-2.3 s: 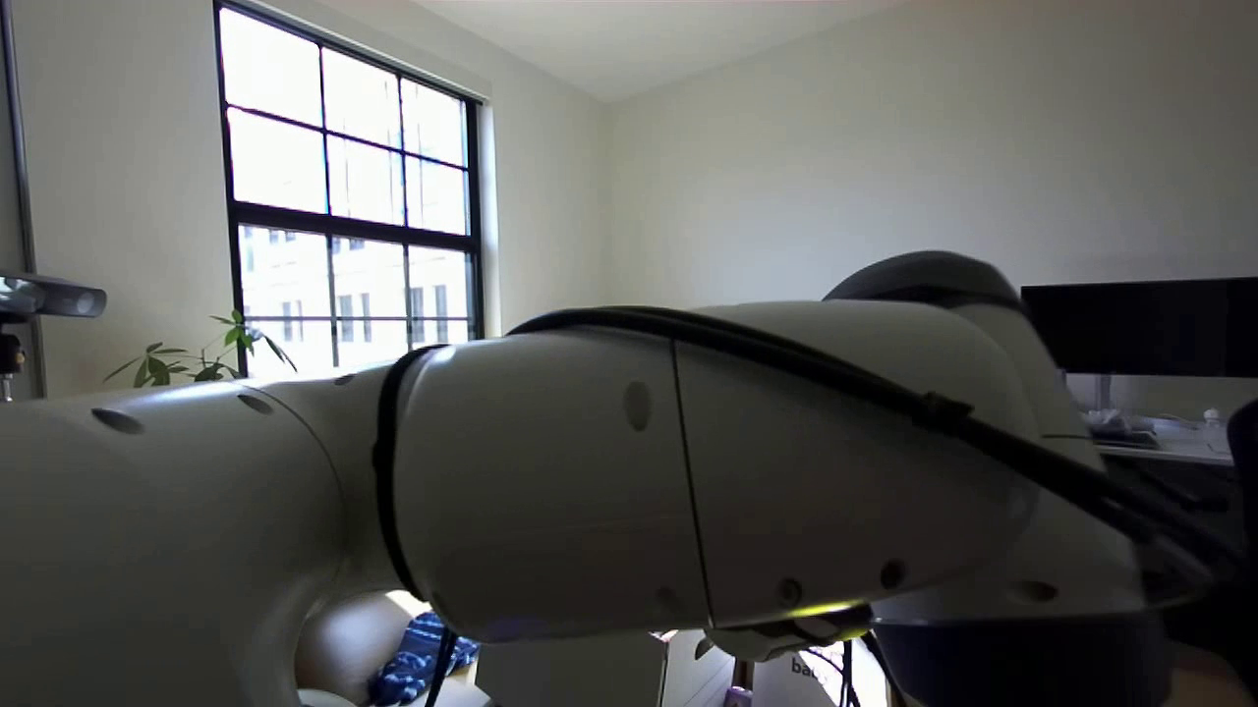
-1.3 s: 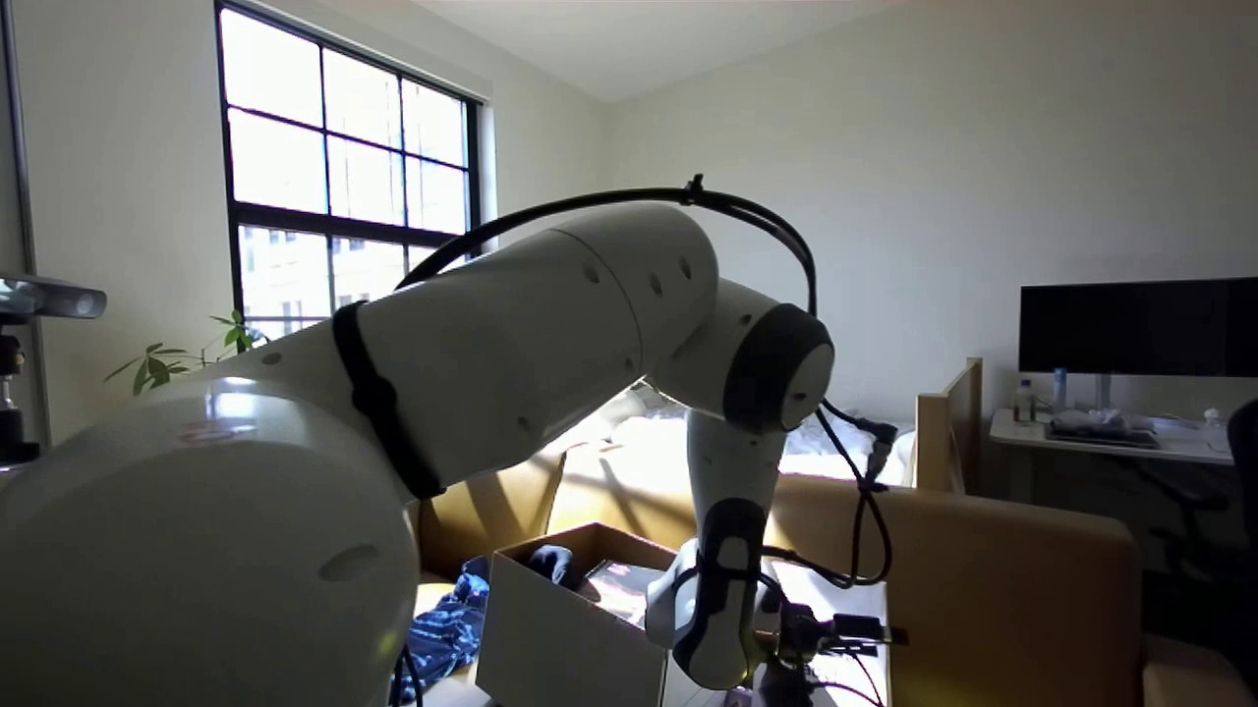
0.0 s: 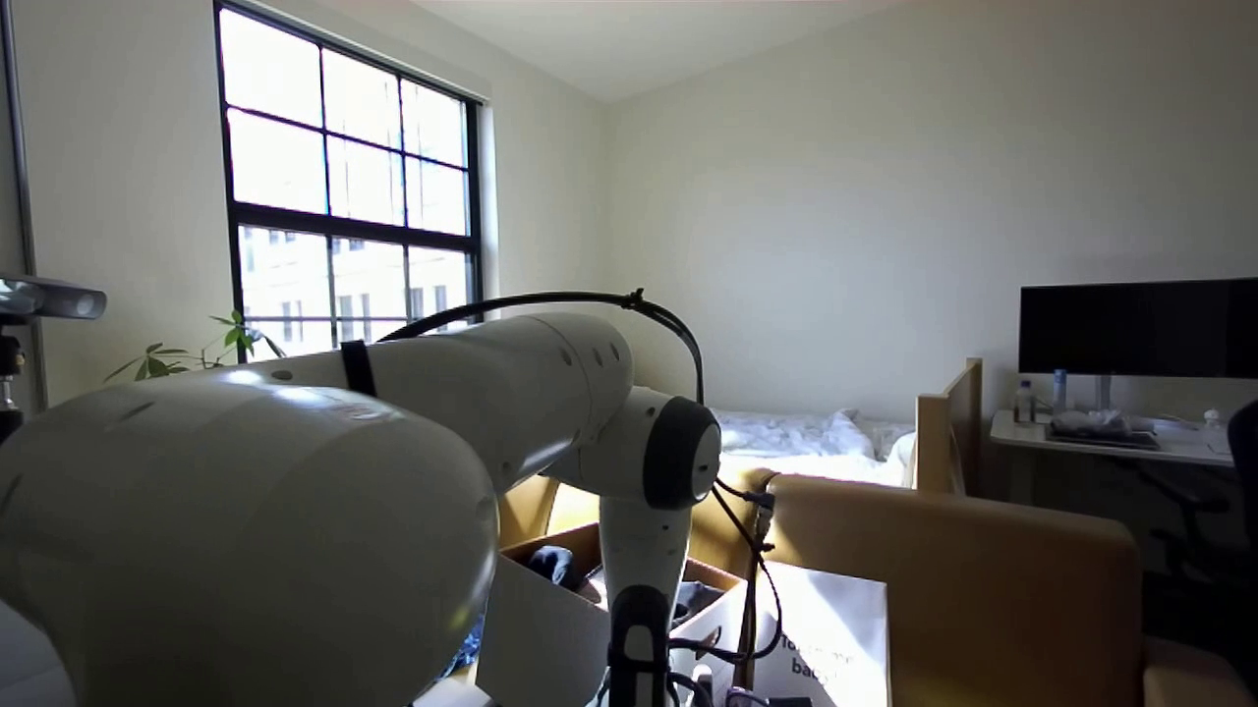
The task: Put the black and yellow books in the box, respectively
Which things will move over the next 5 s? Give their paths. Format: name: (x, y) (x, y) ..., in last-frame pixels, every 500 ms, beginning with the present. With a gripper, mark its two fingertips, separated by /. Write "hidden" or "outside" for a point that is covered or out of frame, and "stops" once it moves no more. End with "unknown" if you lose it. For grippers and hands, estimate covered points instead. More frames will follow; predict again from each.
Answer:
yellow paperback book: hidden hidden hidden hidden hidden hidden hidden hidden hidden (894, 700) (883, 654)
gripper: outside outside outside outside outside outside outside outside outside outside (803, 664)/(807, 671)

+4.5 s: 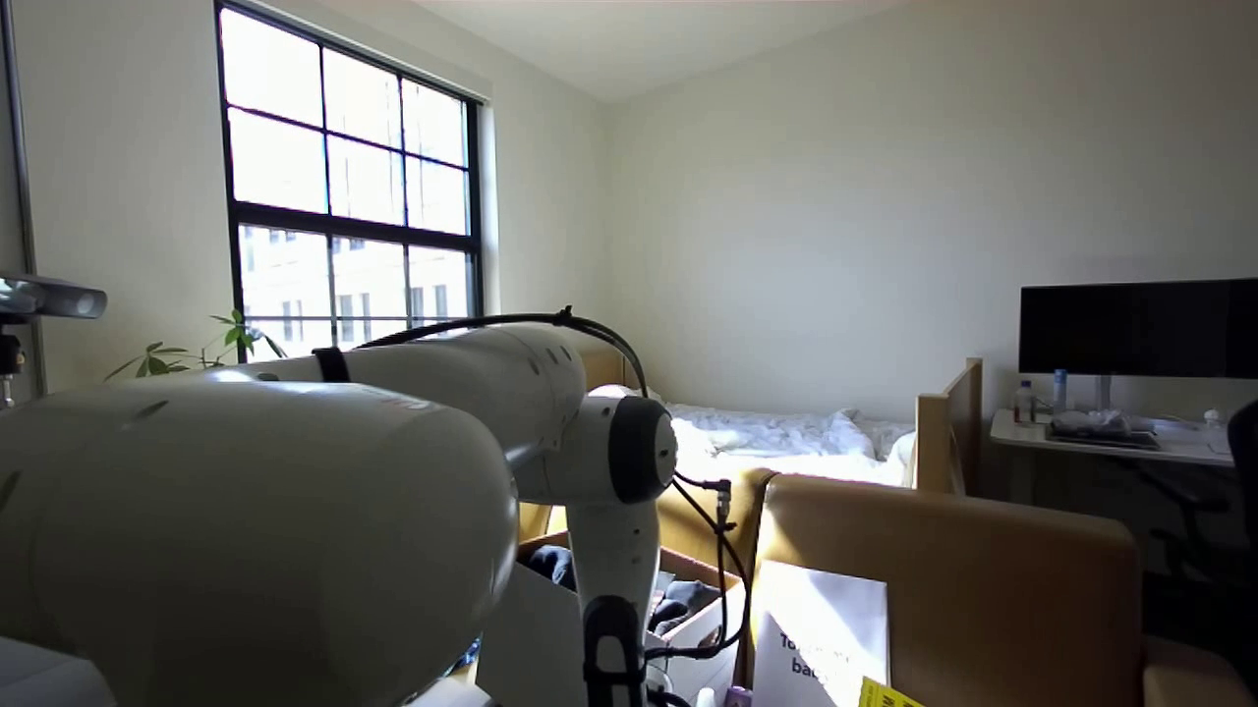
yellow paperback book: (894, 703) (883, 657) hidden hidden hidden hidden hidden hidden hidden hidden hidden
gripper: outside (803, 671)/(807, 677) (798, 558)/(801, 566) (738, 479)/(742, 489) (768, 524)/(770, 546) (835, 626)/(811, 659) (808, 675)/outside outside outside (816, 693)/outside (820, 685)/outside

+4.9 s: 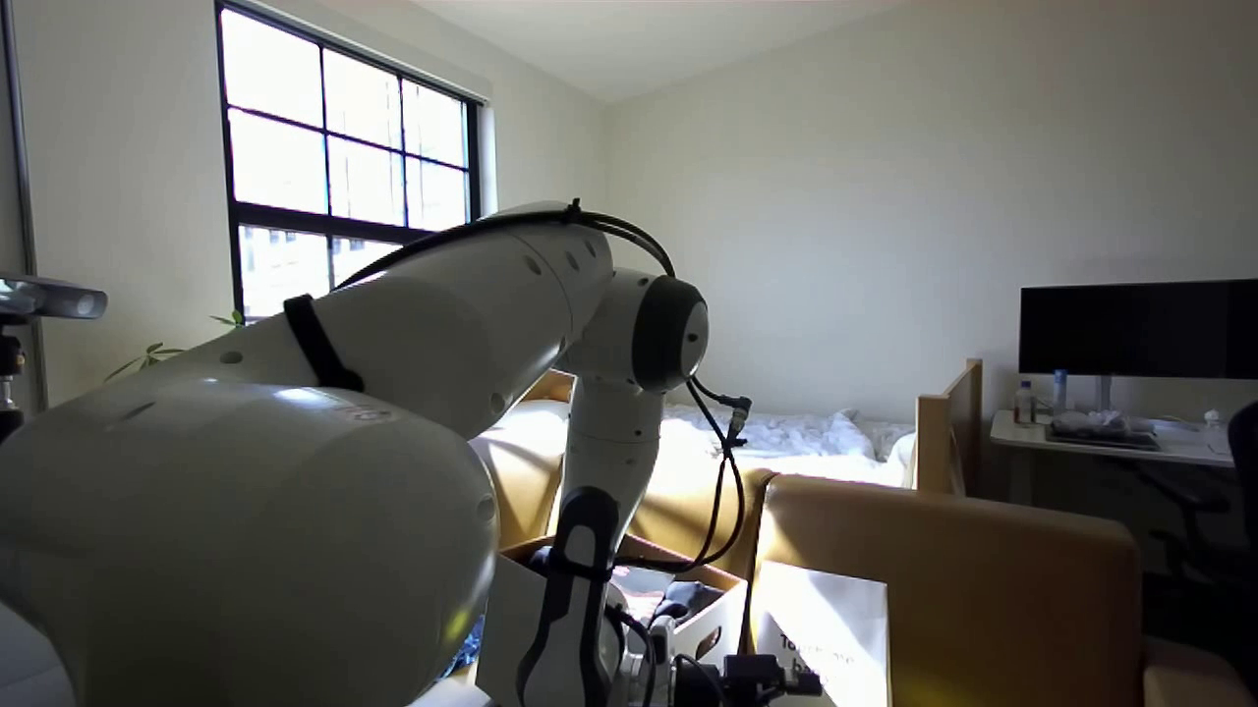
gripper: (821, 684)/outside (809, 695)/outside (800, 697)/outside outside outside outside outside outside outside outside outside

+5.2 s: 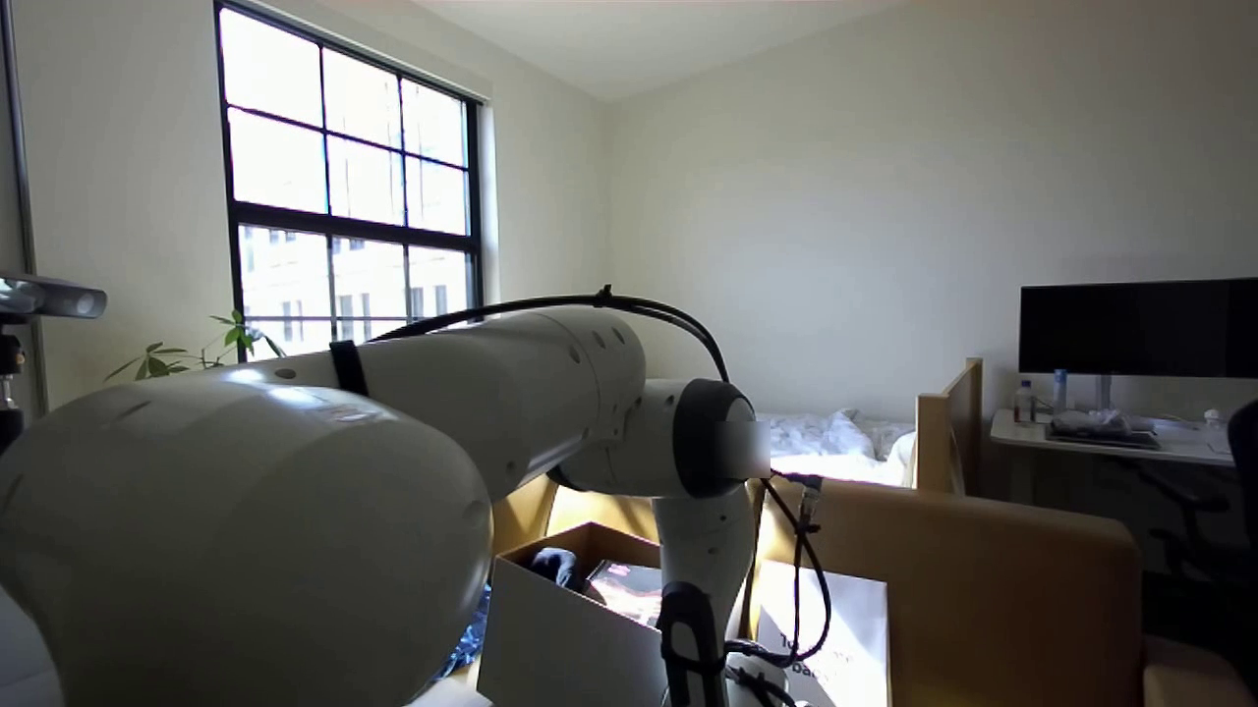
yellow paperback book: hidden hidden (948, 691) (903, 648) (805, 589) (706, 530) (655, 499) (671, 574) (640, 573) (633, 586) (643, 596)
gripper: outside outside outside (859, 621)/(860, 653) (843, 603)/(844, 635) (682, 500)/(686, 526) (626, 475)/(632, 496) (656, 549)/(656, 571) (607, 551)/(607, 572) (605, 546)/(606, 574) (594, 490)/(603, 538)

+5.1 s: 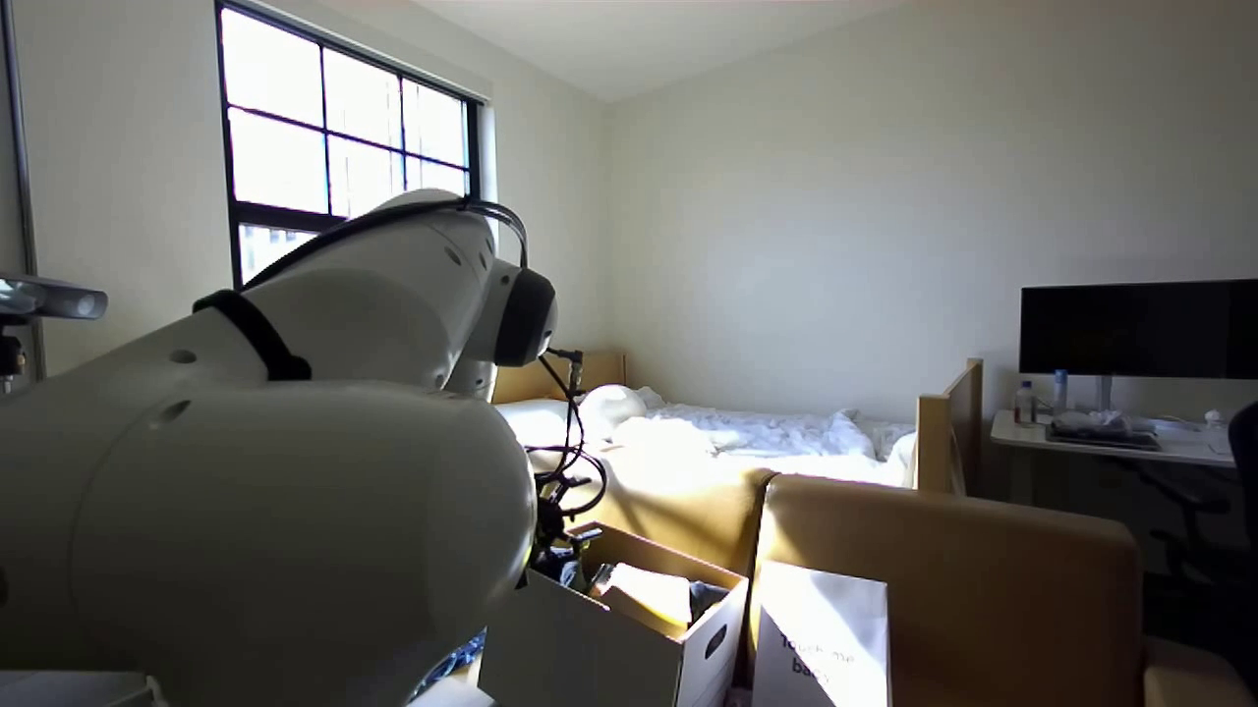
gripper: (590, 481)/(600, 529) (548, 417)/(567, 463) (640, 486)/(645, 533) (657, 526)/(659, 548) (628, 591)/(628, 591) (624, 599)/(624, 600) (601, 551)/(601, 551) (580, 506)/(580, 506) (584, 433)/(584, 433) (686, 430)/(688, 437) (850, 372)/(846, 410)

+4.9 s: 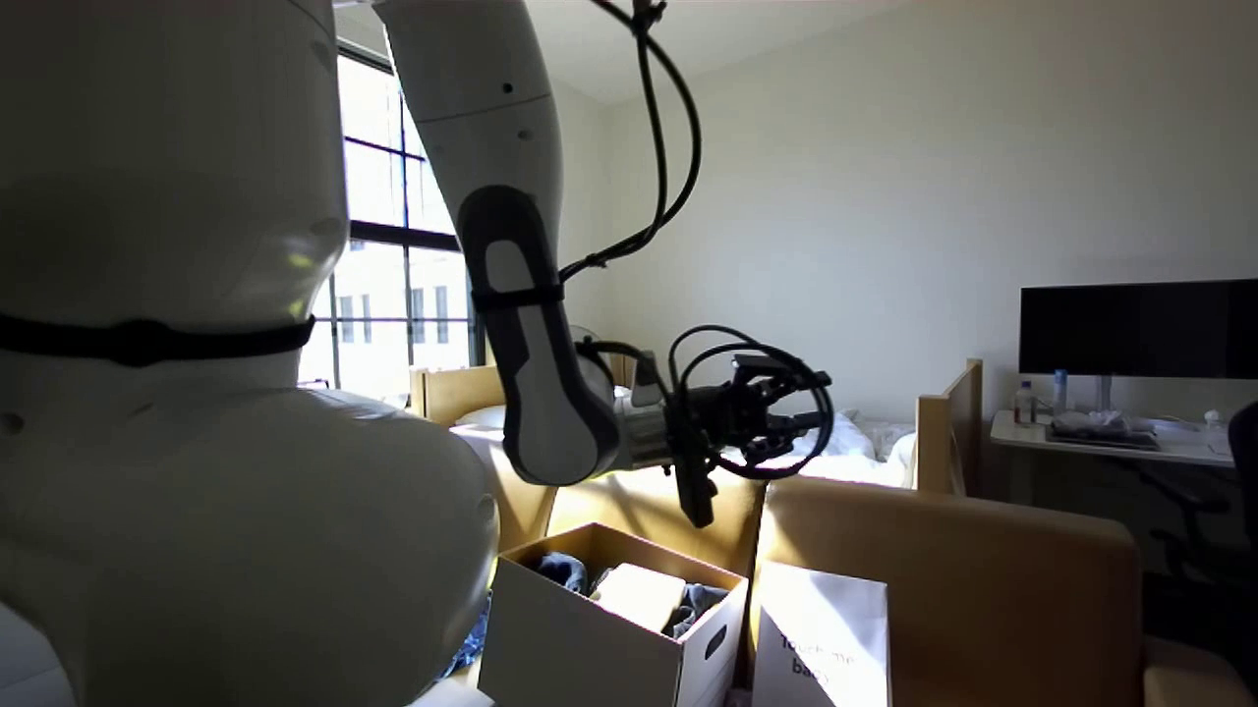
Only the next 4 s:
gripper: (825, 377)/(825, 412) (1049, 380)/(995, 433) (1060, 403)/(1003, 455) (866, 495)/(818, 525) (817, 428)/(764, 446) (755, 541)/(697, 542) (742, 563)/(683, 559) (743, 657)/(672, 633) outside

